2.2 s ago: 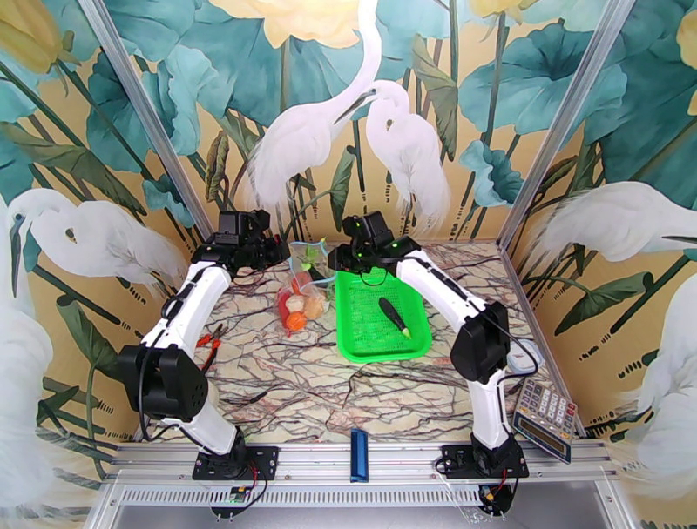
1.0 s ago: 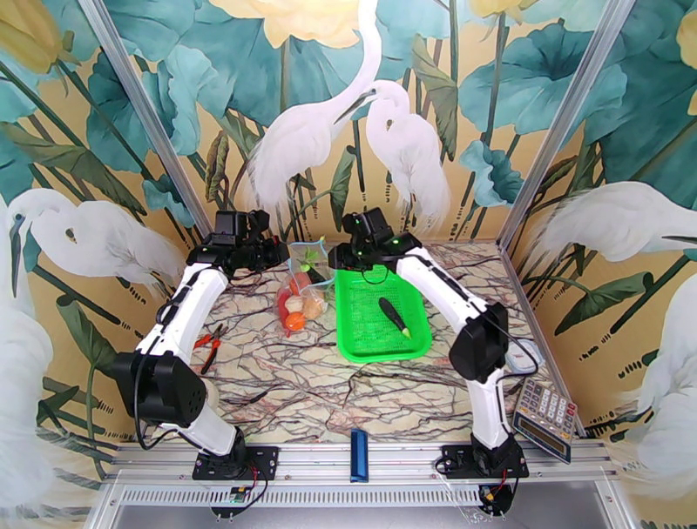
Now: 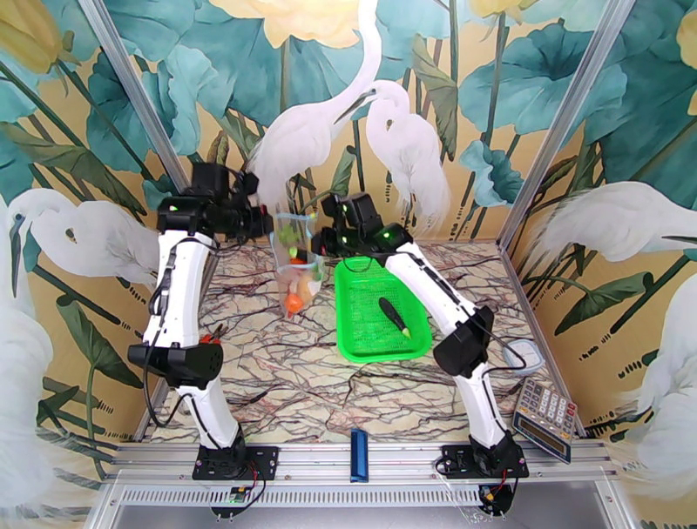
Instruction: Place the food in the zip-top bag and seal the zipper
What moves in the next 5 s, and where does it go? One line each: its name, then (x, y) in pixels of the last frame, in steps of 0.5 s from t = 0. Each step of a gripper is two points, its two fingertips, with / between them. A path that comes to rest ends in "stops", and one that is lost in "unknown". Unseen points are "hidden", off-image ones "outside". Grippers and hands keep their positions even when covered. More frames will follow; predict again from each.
clear zip-top bag: (297, 267) (308, 278) (314, 285) stops
dark purple eggplant: (394, 317) (394, 317) (394, 317) (394, 317) (394, 317) (391, 318) (382, 248) (339, 252) (329, 264) (329, 274) (329, 283)
left gripper: (273, 230)/(273, 230) (295, 251)/(295, 251) (308, 266)/(308, 266) (307, 271)/(307, 271) (306, 271)/(306, 271) (306, 271)/(306, 271) (309, 268)/(309, 268) (311, 265)/(311, 265) (311, 263)/(311, 263) stops
right gripper: (311, 243)/(311, 243) (337, 248)/(339, 258) (366, 268)/(372, 278) (374, 308)/(392, 300) (377, 310)/(392, 303) (381, 310)/(390, 306) (379, 247)/(386, 240) (336, 252)/(343, 243) (332, 253)/(338, 251) (340, 247)/(344, 254) (347, 242)/(350, 257)

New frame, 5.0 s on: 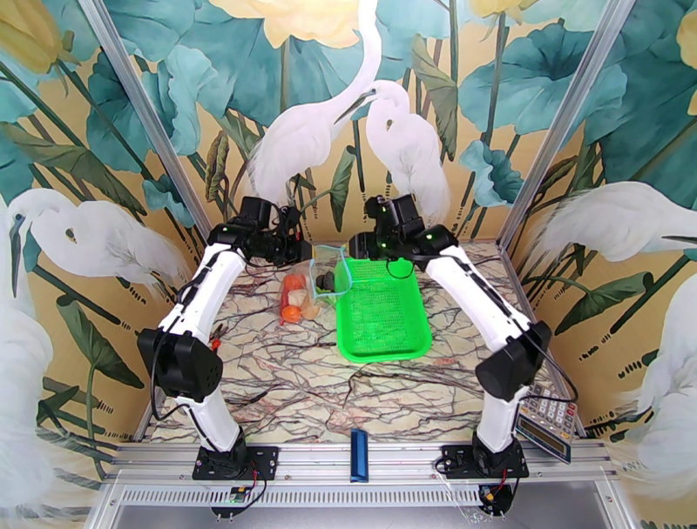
small orange fruit: (291, 313) (291, 313) (291, 313) (290, 313) (290, 313) (289, 313) (296, 316) (308, 319) stops
left gripper: (311, 259)/(311, 259) (311, 262)/(311, 262) (311, 262)/(311, 262) (313, 259)/(313, 259) (313, 260)/(313, 260) (314, 264)/(314, 264) (320, 263)/(317, 268) (326, 261)/(320, 276) (324, 267)/(317, 287) (322, 272)/(314, 298) (325, 286)/(317, 304)
right gripper: (347, 242)/(350, 257) (343, 254)/(346, 269) (341, 261)/(343, 275) (331, 250)/(333, 262) (342, 259)/(344, 271) (340, 265)/(341, 270) (336, 263)/(336, 264) (332, 255)/(332, 255) stops

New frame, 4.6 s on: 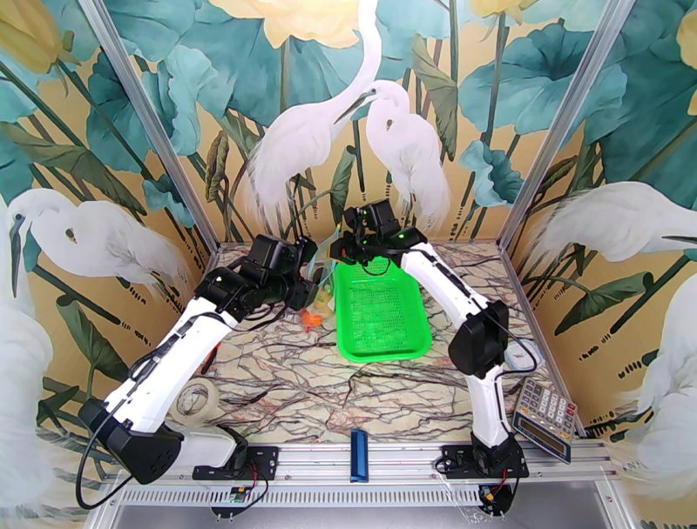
clear zip-top bag: (316, 285) (316, 285) (316, 285) (313, 296) (309, 307) (307, 313) (305, 311) (305, 311) (304, 308) (301, 301) (301, 300)
small orange fruit: (311, 319) (311, 319) (311, 319) (306, 335) (302, 351) (296, 360) (287, 358) (285, 357) (283, 351) (285, 332) (288, 325)
left gripper: (323, 274)/(315, 300) (326, 290)/(318, 305) (320, 294)/(320, 294) (309, 290)/(309, 290) (297, 286)/(297, 286) (288, 285)/(288, 285) (279, 282)/(279, 282) (279, 282)/(279, 282) (275, 279)/(275, 279) (266, 273)/(266, 273) (266, 271)/(266, 271)
right gripper: (329, 253)/(329, 253) (328, 253)/(328, 253) (328, 253)/(328, 253) (336, 254)/(336, 258) (343, 255)/(345, 263) (340, 256)/(343, 264) (337, 256)/(339, 261) (335, 260)/(338, 265) (335, 269)/(337, 274) (331, 274)/(332, 279) (330, 278)/(331, 282)

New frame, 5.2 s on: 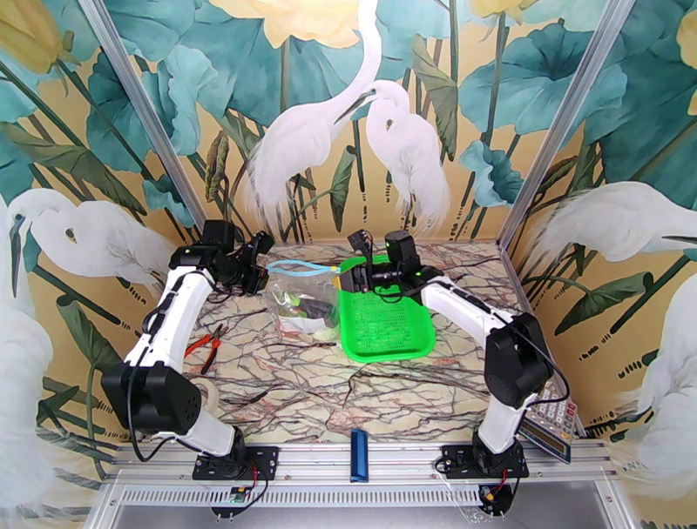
left gripper: (268, 271)/(268, 271) (264, 270)/(264, 270) (261, 261)/(257, 269) (282, 252)/(276, 266) (313, 251)/(309, 263) (322, 260)/(316, 268) (323, 264)/(319, 270) (321, 264)/(319, 267) (317, 264)/(317, 264) (310, 263)/(310, 263) (305, 265)/(305, 265)
right gripper: (331, 279)/(332, 283) (330, 274)/(332, 279) (330, 272)/(331, 276) (328, 271)/(329, 275) (324, 269)/(325, 273) (321, 268)/(322, 272) (320, 267)/(321, 269) (322, 267)/(322, 267) (325, 266)/(325, 266) stops

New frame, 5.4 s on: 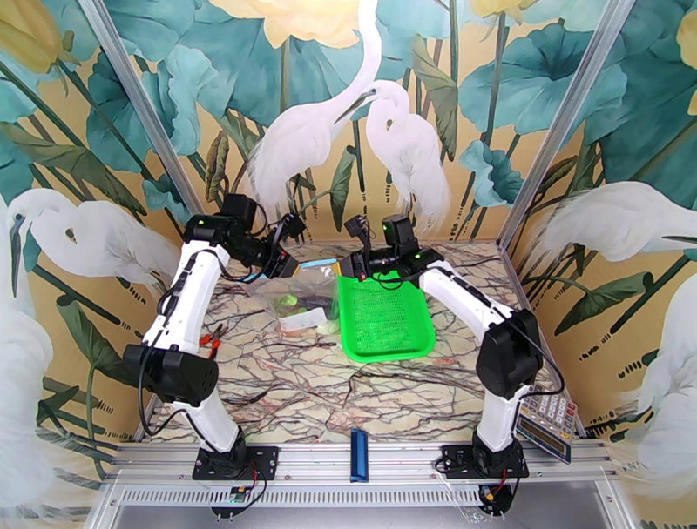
small orange fruit: (290, 324) (290, 326) (290, 325) (291, 325) (292, 324) (292, 324) (275, 330) (271, 344) (276, 345) (276, 337) (276, 331)
left gripper: (301, 267)/(301, 267) (292, 269)/(292, 269) (283, 269)/(283, 269) (274, 269)/(274, 269) (267, 270)/(267, 270) (261, 271)/(261, 271) (242, 274)/(242, 274) (248, 271)/(248, 271) (263, 261)/(263, 263) (267, 249)/(268, 255) (265, 244)/(268, 253)
right gripper: (331, 267)/(331, 267) (333, 269)/(333, 269) (334, 269)/(334, 269) (340, 267)/(340, 267) (342, 266)/(342, 266) (343, 267)/(343, 267) (332, 274)/(332, 274) (330, 269)/(330, 269) (348, 254)/(349, 256) (375, 239)/(376, 246) (399, 236)/(401, 246)

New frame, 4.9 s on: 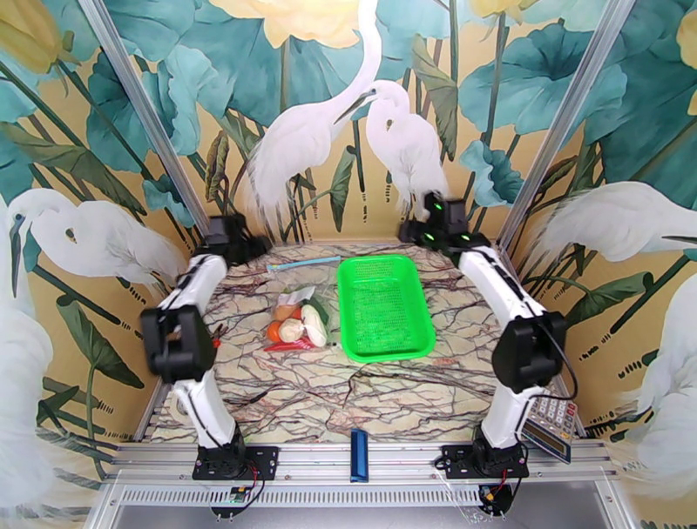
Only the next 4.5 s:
green plastic basket: (384, 308) (384, 308) (379, 308) (373, 308) stops
left gripper: (270, 239)/(272, 248) (246, 262)/(250, 273) (244, 280)/(249, 290) (247, 297)/(253, 306) (255, 306)/(262, 315) (271, 305)/(275, 313) stops
right gripper: (396, 227)/(399, 238) (409, 268)/(409, 278) (420, 275)/(418, 284) (430, 272)/(427, 282) (441, 279)/(437, 289) (455, 300)/(450, 310) (471, 317)/(466, 327) (467, 310)/(462, 320) (437, 302)/(433, 312) (441, 300)/(438, 310)

